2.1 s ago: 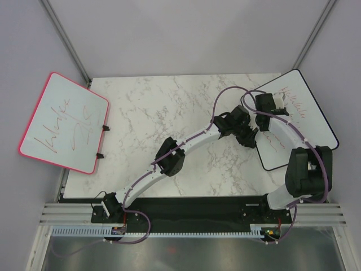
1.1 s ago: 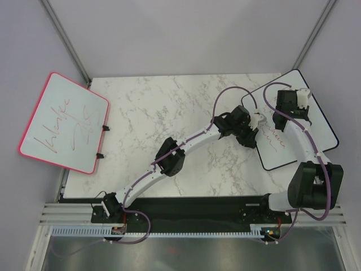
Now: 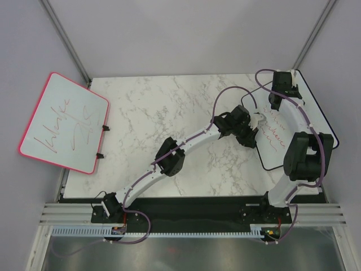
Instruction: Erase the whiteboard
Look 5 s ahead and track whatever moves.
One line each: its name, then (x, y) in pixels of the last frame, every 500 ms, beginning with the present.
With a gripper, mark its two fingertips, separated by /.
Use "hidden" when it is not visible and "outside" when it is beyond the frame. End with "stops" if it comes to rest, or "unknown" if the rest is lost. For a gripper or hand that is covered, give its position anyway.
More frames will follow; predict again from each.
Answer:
small black eraser: hidden (307, 116) hidden hidden (302, 116) (282, 132) (271, 139) (270, 134) (271, 134) (273, 147) (271, 149)
robot's right gripper: (298, 108)/(301, 108) (295, 122)/(298, 122) (300, 118)/(304, 117) (295, 116)/(298, 116) (299, 123)/(302, 123) (272, 135)/(275, 135) (277, 141)/(279, 143) (278, 147)/(280, 149) (276, 127)/(277, 129) (279, 144)/(281, 147) (275, 148)/(276, 150)

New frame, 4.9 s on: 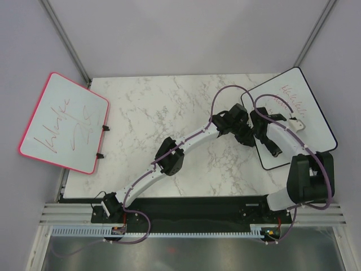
small black eraser: (273, 150) (269, 142) (270, 139) (272, 138) (275, 134) hidden (283, 84) (283, 86) hidden (289, 88) (291, 89)
robot's right gripper: (277, 148)/(279, 151) (270, 143)/(271, 145) (273, 137)/(274, 140) (280, 143)/(281, 145) (283, 126)/(284, 128) (288, 101)/(290, 102) (282, 84)/(283, 84) (270, 95)/(271, 95) (285, 91)/(285, 91) (271, 88)/(271, 88) (295, 89)/(295, 89)

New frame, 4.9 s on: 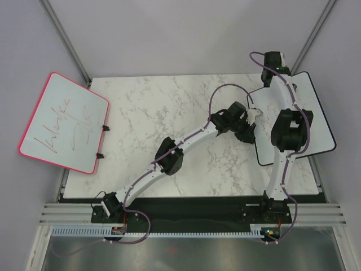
small black eraser: (291, 89) (289, 87) hidden hidden hidden (286, 96) (288, 102) (270, 116) (252, 131) (233, 149) (212, 179)
robot's right gripper: (290, 90)/(290, 90) (289, 86)/(289, 86) (262, 104)/(262, 104) (280, 101)/(280, 101) (281, 92)/(281, 92) (282, 93)/(282, 93) (299, 99)/(299, 99) (289, 97)/(289, 97) (275, 116)/(275, 116) (232, 148)/(232, 148) (210, 179)/(210, 179)

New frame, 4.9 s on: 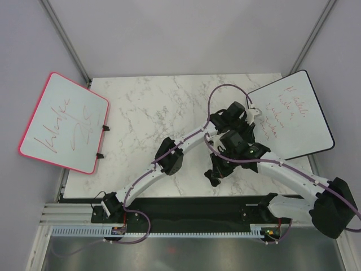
small black eraser: (212, 178) (212, 182) (212, 182) (212, 182) (208, 169) hidden hidden hidden hidden hidden hidden
robot's right gripper: (212, 176)/(212, 176) (204, 180)/(219, 174) (206, 183)/(222, 175) (210, 183)/(219, 178) (211, 178)/(211, 178) (245, 117)/(245, 117) (291, 87)/(291, 87) (292, 92)/(292, 92) (271, 103)/(271, 103) (288, 101)/(288, 101) (292, 108)/(292, 108)

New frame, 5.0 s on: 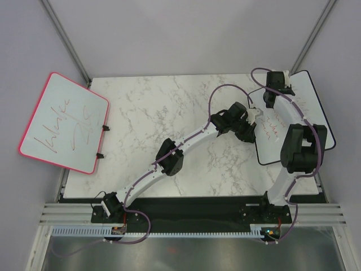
small black eraser: hidden hidden hidden hidden (298, 95) hidden hidden hidden (291, 82) hidden hidden
robot's right gripper: (291, 108)/(291, 108) (287, 105)/(287, 105) (290, 100)/(290, 100) (290, 98)/(290, 98) (298, 96)/(298, 96) (288, 93)/(288, 93) (291, 84)/(291, 84) (287, 86)/(287, 86) (294, 81)/(294, 81) (281, 96)/(281, 96) (286, 99)/(286, 99)

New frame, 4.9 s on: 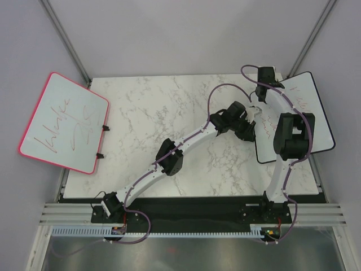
robot's right gripper: (280, 101)/(280, 101) (300, 103)/(300, 103) (302, 110)/(302, 110) (303, 114)/(303, 114) (297, 116)/(297, 116) (306, 123)/(306, 123) (300, 120)/(300, 120) (295, 119)/(295, 119) (287, 127)/(287, 127) (282, 127)/(282, 127) (310, 118)/(310, 118)

